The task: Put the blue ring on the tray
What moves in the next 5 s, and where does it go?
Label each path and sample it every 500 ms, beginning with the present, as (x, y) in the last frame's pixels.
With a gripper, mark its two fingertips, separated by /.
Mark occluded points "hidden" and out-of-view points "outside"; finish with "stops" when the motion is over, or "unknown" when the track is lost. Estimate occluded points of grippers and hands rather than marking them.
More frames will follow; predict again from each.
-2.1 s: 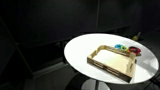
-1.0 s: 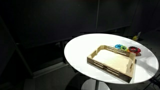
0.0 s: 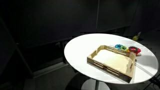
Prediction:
gripper: outside (157, 17)/(154, 18) (156, 18)/(153, 19) (153, 18)/(150, 20) (146, 23)/(142, 24) (141, 28)/(136, 30) (137, 34)/(132, 35) (134, 36)/(129, 37) (134, 36)/(129, 38) (132, 38)/(127, 40) (128, 40)/(124, 42)

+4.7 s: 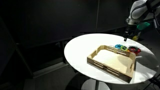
gripper: (130, 39)/(125, 41) (127, 41)/(122, 43) (126, 42)/(121, 45) (125, 44)/(121, 46) (124, 44)/(121, 46) (123, 44)/(122, 45) (123, 43)/(123, 43) (125, 42)/(122, 43) (126, 42)/(122, 44) (126, 43)/(122, 46) (125, 45)/(123, 46)

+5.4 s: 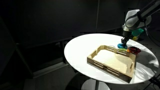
blue ring: (122, 47) (122, 43) (122, 39) (123, 38) (122, 42) (121, 47) (120, 50) stops
gripper: (125, 45)/(123, 46) (125, 42)/(123, 42) (125, 38)/(123, 38) (125, 37)/(124, 38) (124, 41)/(123, 42) (122, 45)/(121, 46) (122, 47)/(121, 49) (124, 45)/(121, 49) (128, 43)/(125, 47) (135, 39)/(132, 42) (143, 33)/(140, 36)

